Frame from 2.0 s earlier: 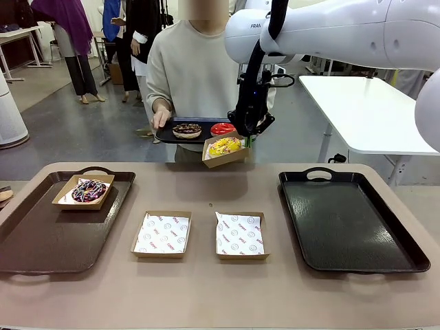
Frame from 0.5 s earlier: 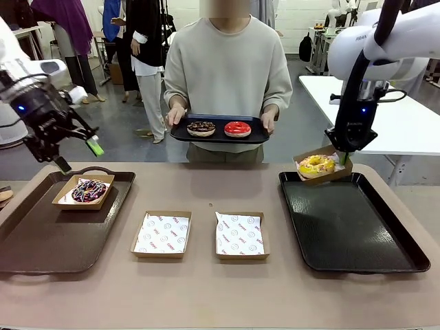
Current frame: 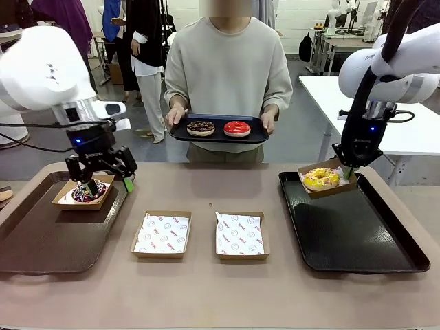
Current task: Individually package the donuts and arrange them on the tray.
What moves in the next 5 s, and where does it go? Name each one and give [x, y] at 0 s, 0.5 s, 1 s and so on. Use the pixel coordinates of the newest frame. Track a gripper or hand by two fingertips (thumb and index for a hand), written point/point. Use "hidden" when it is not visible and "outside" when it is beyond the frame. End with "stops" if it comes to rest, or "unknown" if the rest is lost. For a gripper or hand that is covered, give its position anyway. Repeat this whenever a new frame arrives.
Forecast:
yellow frosted donut: [321, 179] [320, 177] [320, 177] [322, 179] [325, 181] [325, 184] [321, 188] [320, 189] [320, 190] stops
paper-lined cardboard box: [327, 179] [326, 177] [326, 177] [328, 178] [331, 179] [331, 183] [328, 188] [327, 189] [326, 189] [327, 192] [327, 194]
robot's left gripper: [128, 190]/[96, 194] [154, 206]/[121, 207] [162, 217]/[130, 216] [161, 216]/[129, 216] [161, 216]/[129, 215] [160, 214]/[126, 214] [157, 222]/[122, 223] [155, 225]/[121, 226] [155, 228]/[122, 230] [146, 233]/[135, 233] [145, 231]/[144, 231]
robot's right gripper: [347, 177]/[347, 177] [346, 176]/[345, 176] [346, 176]/[345, 176] [346, 176]/[345, 176] [346, 177]/[346, 177] [353, 183]/[352, 183] [345, 189]/[345, 189] [345, 189]/[344, 189] [344, 190]/[344, 190] [354, 191]/[335, 188] [359, 190]/[332, 185]

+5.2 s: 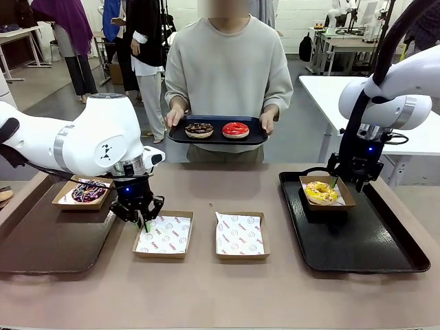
paper-lined cardboard box: [164, 234] [165, 234] [168, 232] [175, 196] [179, 168] [180, 162] stops
chocolate sprinkle donut: [199, 130] [199, 129] [199, 129] [198, 128] [198, 125] [198, 126] [199, 131] [196, 138] [189, 153] [185, 162] [186, 163]
hand on the left: [174, 125]/[168, 128] [174, 124]/[168, 127] [174, 123]/[168, 126] [175, 120]/[168, 124] [172, 110]/[164, 116] [195, 118]/[210, 112] [203, 126]/[212, 131] [201, 131]/[210, 136] [197, 145]/[205, 153] [187, 144]/[191, 153] [176, 130]/[174, 137]
robot's left gripper: [150, 230]/[141, 231] [145, 230]/[145, 230] [147, 227]/[147, 227] [152, 188]/[152, 188] [157, 160]/[157, 160] [159, 155]/[159, 155] stops
robot's right gripper: [356, 191]/[333, 187] [359, 190]/[331, 185] [362, 187]/[334, 181] [406, 180]/[380, 159] outside/[439, 152] outside stops

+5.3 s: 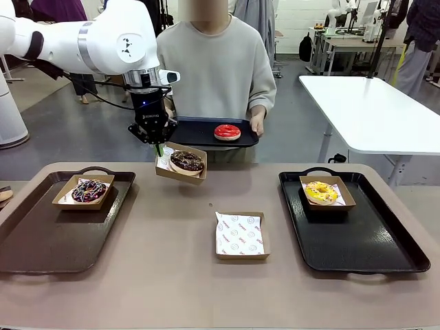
paper-lined cardboard box: [181, 163] [181, 163] [168, 163] [133, 171] [97, 187] [84, 194] [78, 200] [77, 201] [66, 203] [46, 213] [37, 224]
chocolate sprinkle donut: [186, 163] [186, 163] [174, 164] [141, 171] [105, 185] [94, 194] [88, 201] [87, 203] [77, 205] [57, 214] [48, 224]
red glazed donut: [227, 133] [227, 132] [230, 131] [236, 131] [243, 131] stops
dark blue serving tray: [209, 132] [209, 132] [212, 132] [218, 131] [224, 131] stops
hand on the left: [169, 122]/[163, 127] [169, 122]/[163, 128] [170, 124]/[164, 128] [172, 125]/[167, 128] [179, 125]/[173, 128] stops
hand on the right: [254, 131]/[259, 135] [254, 130]/[259, 135] [258, 129]/[262, 134] [264, 129]/[269, 135] [271, 130]/[276, 135] [271, 129]/[276, 134] [270, 128]/[275, 134] stops
robot's left gripper: [160, 155]/[160, 155] [160, 155]/[160, 155] [157, 153]/[156, 153] [110, 159]/[110, 159] [72, 176]/[72, 176] [58, 188]/[58, 188] [58, 192]/[57, 192] [58, 192]/[58, 192] [54, 193]/[53, 193] [20, 207]/[20, 207] [14, 217]/[13, 217]
robot's right gripper: outside outside outside [417, 148]/[396, 117] [354, 146]/[325, 122] [315, 166]/[284, 149] [313, 168]/[282, 151] [313, 168]/[282, 151] [308, 176]/[275, 163] [288, 195]/[253, 191] [283, 213]/[248, 210]

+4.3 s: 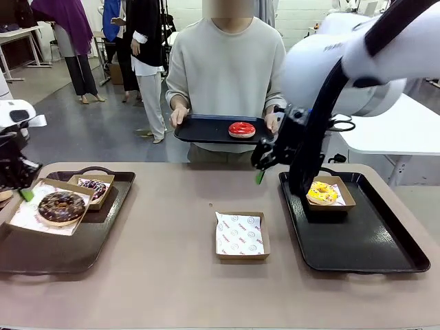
paper-lined cardboard box: [50, 208] [39, 221] [38, 225] [38, 227] [47, 226] [53, 230] [55, 231] [58, 232] stops
chocolate sprinkle donut: [61, 208] [50, 221] [48, 225] [48, 227] [58, 226] [63, 230] [65, 231] [69, 232] stops
robot's left gripper: [32, 198]/[32, 198] [14, 215]/[13, 215] [14, 219]/[13, 219] [15, 219]/[15, 219] [24, 219]/[24, 219] [30, 223]/[30, 223] [33, 225]/[32, 225] [37, 226]/[37, 226] [38, 223]/[37, 223] [39, 223]/[38, 223] [52, 220]/[23, 221]
robot's right gripper: [295, 187]/[260, 180] [284, 207]/[249, 204] [280, 215]/[246, 210] [281, 217]/[246, 213] [284, 230]/[249, 226] [281, 237]/[247, 233] [282, 236]/[248, 233] [280, 237]/[246, 235] [280, 238]/[246, 235] [267, 241]/[258, 240] [262, 241]/[261, 241]

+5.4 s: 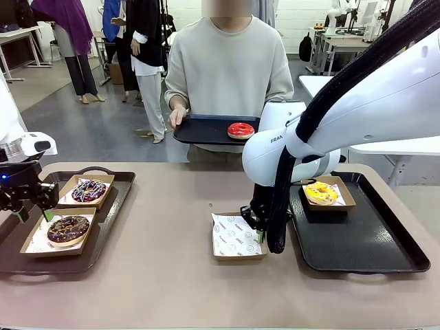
paper-lined cardboard box: [239, 236] [239, 235] [243, 224] [253, 188] [257, 154] [254, 139] [251, 134] stops
red glazed donut: [241, 131] [240, 131] [240, 130] [239, 130] [239, 130] [239, 130] [235, 129] [234, 129] [230, 102] [240, 118] [248, 131]
hand on the left: [178, 124]/[173, 128] [178, 124]/[173, 128] [178, 123]/[173, 127] [177, 122]/[173, 126] [177, 122]/[172, 127] [177, 121]/[172, 127] [199, 109]/[189, 120] [223, 116]/[217, 128] [231, 98]/[236, 98] [246, 106]/[245, 115] [256, 118]/[254, 131]
robot's left gripper: [49, 220]/[25, 221] [54, 217]/[18, 219] [52, 210]/[18, 217] [21, 192]/[1, 214] outside outside stops
robot's right gripper: [262, 241]/[261, 241] [262, 240]/[262, 240] [267, 228]/[267, 228] [280, 187]/[279, 187] [282, 154]/[281, 154] [276, 139]/[275, 139] [274, 134]/[274, 134] stops

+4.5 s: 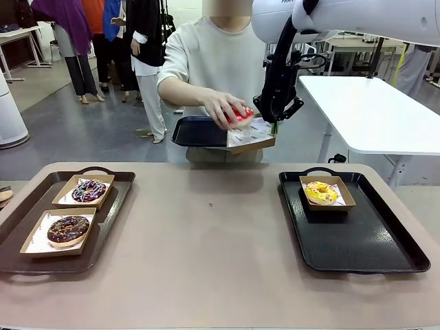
paper-lined cardboard box: [251, 134] [251, 135] [251, 135] [271, 151] [304, 179] [331, 202] [332, 207] [333, 213] [333, 219] [330, 224] [328, 228]
red glazed donut: [240, 118] [248, 131] [249, 135] [268, 153] [300, 182] [325, 207] [327, 212] [328, 217] [328, 223] [324, 228] [323, 232]
dark blue serving tray: [221, 132] [222, 133] [219, 133] [215, 132] [212, 132] [216, 130] [252, 123] [287, 117] [317, 112] [341, 110] [355, 112]
hand on the left: [246, 106]/[245, 115] [256, 118]/[254, 131] [197, 123]/[191, 137] [166, 124]/[158, 136] [165, 125]/[158, 132] [172, 125]/[168, 129] [216, 124]/[215, 128] [260, 122]/[262, 127] [302, 121]/[305, 126] [345, 122]/[344, 129] [360, 122]/[361, 129]
hand on the right: [267, 129]/[271, 135] [267, 129]/[271, 135] [264, 129]/[269, 135] [261, 129]/[266, 134] [258, 128]/[263, 133] [259, 126]/[265, 130] [281, 115]/[287, 118] [303, 105]/[310, 107] [319, 97]/[326, 99] [329, 96]/[337, 98] [336, 101]/[343, 104]
robot's right gripper: [274, 133]/[274, 133] [274, 133]/[274, 133] [274, 133]/[274, 133] [278, 136]/[277, 136] [328, 170]/[328, 170] [359, 202]/[358, 202] [361, 207]/[360, 207] [361, 207]/[360, 207] [360, 218]/[359, 218] [355, 224]/[355, 224] [366, 226]/[341, 225]

